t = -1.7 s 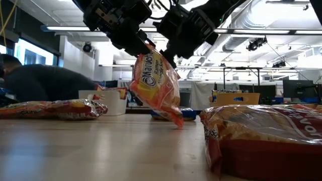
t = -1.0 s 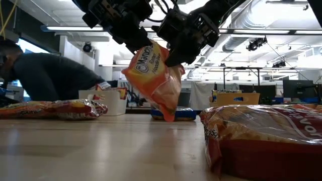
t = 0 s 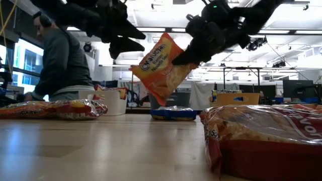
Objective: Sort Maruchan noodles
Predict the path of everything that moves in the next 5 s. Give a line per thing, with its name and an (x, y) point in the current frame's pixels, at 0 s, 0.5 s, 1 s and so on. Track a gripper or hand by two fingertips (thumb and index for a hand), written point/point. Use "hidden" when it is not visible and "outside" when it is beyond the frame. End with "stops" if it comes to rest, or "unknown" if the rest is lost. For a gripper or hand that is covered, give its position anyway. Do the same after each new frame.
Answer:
orange chicken ramen packet: (163, 69) (161, 67) (159, 63) (158, 60) (153, 53) (154, 61) (161, 81) (162, 89) (158, 89) (160, 93) (162, 97)
grey plastic basket: (170, 103) (170, 103) (170, 103) (170, 103) (170, 103) (169, 103) (168, 103) (165, 104) (160, 104) stops
robot's left gripper: (145, 48)/(145, 38) (152, 61)/(155, 52) (149, 60)/(152, 52) (153, 58)/(155, 54) (148, 55)/(148, 54) (154, 59)/(154, 58) (166, 79)/(166, 79) (159, 90)/(159, 90) (157, 88)/(157, 88) (159, 94)/(159, 94) (159, 94)/(159, 95)
robot's right gripper: (173, 63)/(173, 63) (171, 62)/(171, 62) (169, 59)/(169, 59) (168, 55)/(168, 55) (168, 56)/(169, 58) (191, 60)/(191, 60) (197, 67)/(197, 67) (196, 65)/(196, 65) (195, 62)/(195, 62) stops

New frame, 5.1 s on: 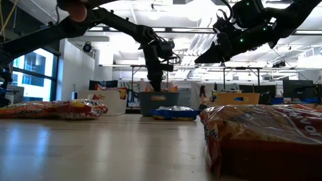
hand on the left: (78, 19)/(69, 6) (96, 14)/(87, 3) outside outside outside outside outside outside outside outside outside
robot's left gripper: (158, 93)/(158, 94) (160, 92)/(160, 94) (156, 87)/(156, 90) (163, 77)/(163, 78) (172, 73)/(172, 73) (177, 71)/(177, 71) (161, 59)/(161, 59) (158, 55)/(158, 55) (127, 68)/(127, 68) (100, 82)/(100, 82) (87, 97)/(87, 98)
robot's right gripper: (194, 62)/(194, 62) (194, 62)/(194, 62) (194, 62)/(194, 62) (195, 63)/(195, 63) (198, 64)/(198, 64) (198, 64)/(198, 64) (198, 64)/(198, 64) (198, 63)/(198, 63) (199, 69)/(199, 69) stops

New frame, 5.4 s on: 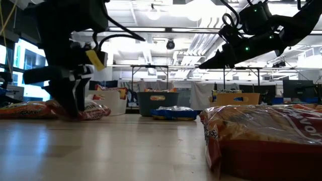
dark red roast beef ramen packet: (79, 110) (78, 110) (79, 110) (79, 110) (79, 110) (102, 103) (124, 95) (139, 88) (147, 81) (156, 73) (155, 76)
robot's left gripper: (82, 111)/(76, 116) (88, 103)/(88, 104) (102, 88)/(102, 88) (114, 86)/(117, 83) (108, 108)/(111, 107) (102, 116)/(103, 116) (127, 92)/(127, 92) (157, 62)/(157, 62) (160, 55)/(160, 55) (161, 53)/(161, 53) (147, 49)/(149, 48)
robot's right gripper: (199, 68)/(199, 68) (199, 68)/(199, 68) (199, 67)/(199, 67) (198, 67)/(198, 67) (198, 67)/(198, 67) (198, 67)/(198, 67) (198, 66)/(198, 66) (174, 65)/(178, 73) (156, 77)/(166, 81) (159, 78)/(162, 79) (165, 78)/(166, 79)

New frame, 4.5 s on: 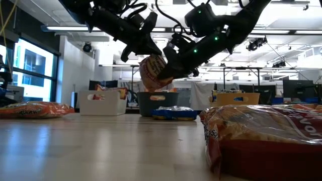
dark red roast beef ramen packet: (156, 73) (155, 76) (155, 79) (144, 79) (141, 76) (141, 80) (141, 80) (132, 82) (117, 85) (102, 89) (102, 92)
robot's left gripper: (161, 53)/(161, 53) (147, 49)/(149, 48) (140, 49)/(141, 45) (142, 60)/(141, 60) (149, 55)/(148, 55) (147, 68)/(144, 70) (143, 69)/(142, 69) (137, 62)/(137, 62) (130, 50)/(130, 50) (119, 63)/(119, 63) (110, 73)/(111, 73)
robot's right gripper: (159, 78)/(162, 79) (165, 78)/(166, 79) (166, 79)/(167, 80) (154, 79)/(154, 80) (152, 78)/(153, 79) (152, 78)/(153, 79) (151, 77)/(152, 79) (164, 69)/(165, 69) (180, 69)/(180, 69) (187, 65)/(187, 65) (186, 63)/(186, 63)

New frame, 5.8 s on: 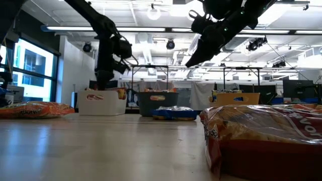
white plastic basket: (102, 103) (102, 103) (101, 103) (100, 103) (99, 103) (99, 103) (97, 103) (97, 103) (97, 103) (95, 103) (93, 103)
robot's left gripper: (100, 90)/(101, 92) (97, 91)/(97, 93) (96, 93)/(96, 95) (95, 91)/(95, 91) (96, 86)/(97, 87) (92, 92)/(92, 94) (91, 94)/(90, 94) (91, 91)/(90, 92) (88, 89)/(87, 91) (82, 94)/(81, 95) (93, 90)/(93, 90)

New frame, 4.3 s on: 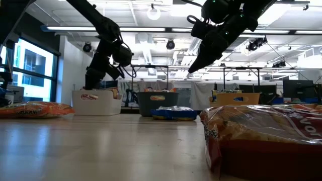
dark red roast beef ramen packet: (96, 98) (98, 97) (103, 91) (103, 93) (100, 97) (97, 98) (95, 98) stops
robot's left gripper: (86, 91)/(86, 93) (86, 93)/(86, 94) (98, 82)/(98, 82) (104, 82)/(104, 82) (96, 84)/(96, 84) (95, 82)/(97, 86) (104, 81)/(106, 82) (101, 94)/(101, 97) (98, 100)/(97, 101) (104, 85)/(104, 85) (102, 90)/(102, 91)

